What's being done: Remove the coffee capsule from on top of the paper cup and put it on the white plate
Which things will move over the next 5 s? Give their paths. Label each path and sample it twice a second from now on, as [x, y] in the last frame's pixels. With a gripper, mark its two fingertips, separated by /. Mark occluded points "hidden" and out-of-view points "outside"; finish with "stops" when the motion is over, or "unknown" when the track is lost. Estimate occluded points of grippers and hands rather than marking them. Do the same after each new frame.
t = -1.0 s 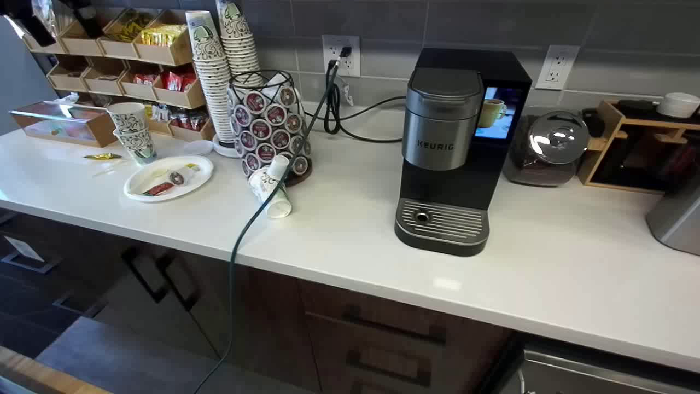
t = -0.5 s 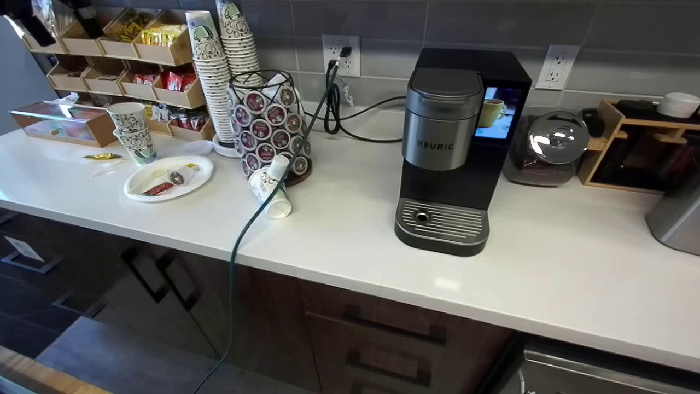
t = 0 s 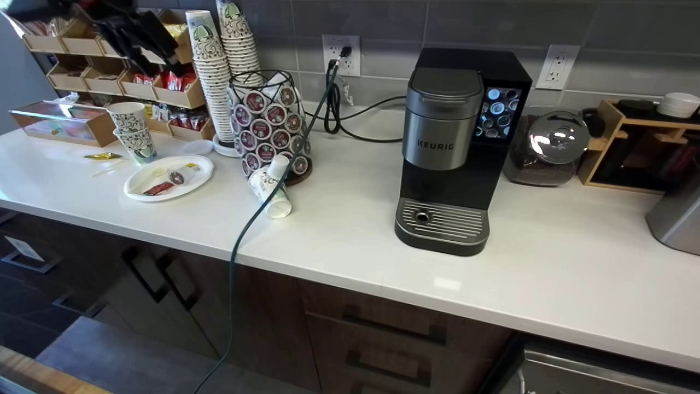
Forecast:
gripper: [181, 75]/[154, 76] [212, 98]/[188, 100] [259, 124]/[231, 126] [267, 138]/[236, 142] [267, 166]/[233, 164] [269, 158]/[236, 158] [284, 156]/[247, 166] [286, 154]/[251, 169] [289, 150]/[259, 171] [285, 138]/[259, 160] [284, 144]/[259, 166]

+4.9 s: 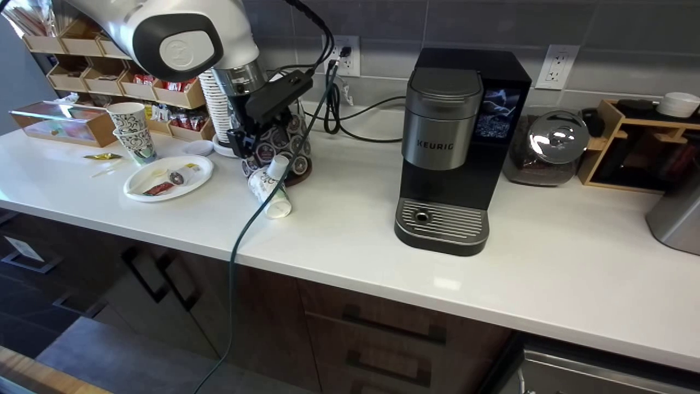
white coffee capsule: [278, 166] [278, 166] [280, 165] [280, 164] [256, 162] [206, 157] [164, 160] [152, 169] [156, 174] [166, 180] [167, 183]
gripper: [285, 144]/[260, 166] [284, 145]/[261, 166] [291, 159]/[272, 177] [291, 167]/[281, 176] [279, 163]/[271, 173] [211, 162]/[203, 173] [165, 154]/[157, 166] [158, 171]/[151, 183] [161, 175]/[155, 186] [176, 167]/[163, 188] [171, 168]/[153, 193]

